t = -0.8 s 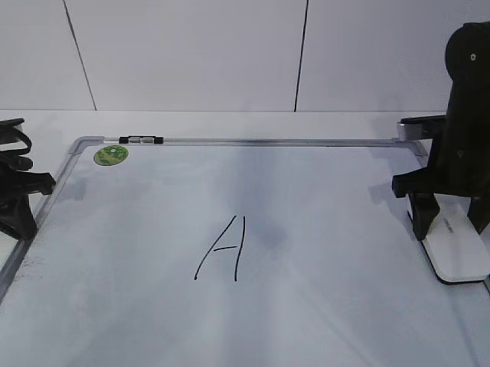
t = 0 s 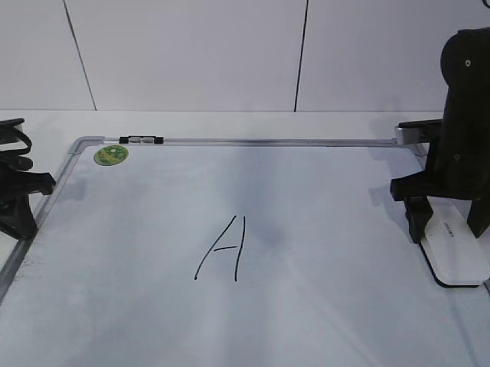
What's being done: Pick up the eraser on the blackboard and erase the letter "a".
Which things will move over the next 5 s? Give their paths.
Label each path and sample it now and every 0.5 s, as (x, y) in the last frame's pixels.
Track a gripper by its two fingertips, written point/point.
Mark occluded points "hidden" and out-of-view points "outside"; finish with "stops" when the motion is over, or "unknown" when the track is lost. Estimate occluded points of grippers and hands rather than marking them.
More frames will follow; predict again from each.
left gripper: (31, 239)/(19, 239) (31, 239)/(19, 239) (37, 224)/(17, 227) outside outside outside outside outside outside outside outside
right gripper: (416, 243)/(477, 238) (407, 190)/(466, 186) (406, 170)/(467, 168) (430, 125)/(475, 123) (472, 51)/(488, 48) outside outside outside outside outside outside

